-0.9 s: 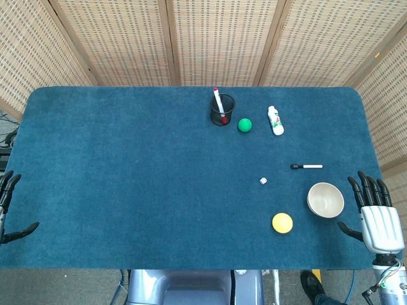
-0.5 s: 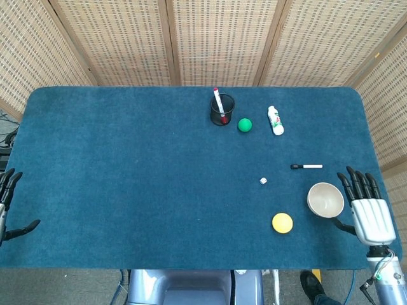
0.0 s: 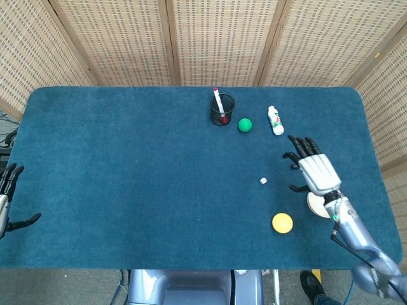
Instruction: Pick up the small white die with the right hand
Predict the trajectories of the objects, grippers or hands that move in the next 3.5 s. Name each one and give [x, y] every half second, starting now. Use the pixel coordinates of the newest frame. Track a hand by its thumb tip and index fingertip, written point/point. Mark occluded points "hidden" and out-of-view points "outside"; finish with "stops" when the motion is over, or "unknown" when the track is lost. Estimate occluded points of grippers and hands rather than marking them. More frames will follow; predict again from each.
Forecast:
small white die: [263, 181] [263, 181] [263, 181] [263, 181] [262, 171] [262, 153] [255, 146] [266, 129]
right robot hand: [289, 186]/[283, 157] [270, 182]/[266, 170] [263, 186]/[259, 176] [264, 184]/[261, 177] [262, 175]/[260, 167] [262, 157]/[261, 149] [268, 153]/[261, 117] [305, 178]/[306, 131]

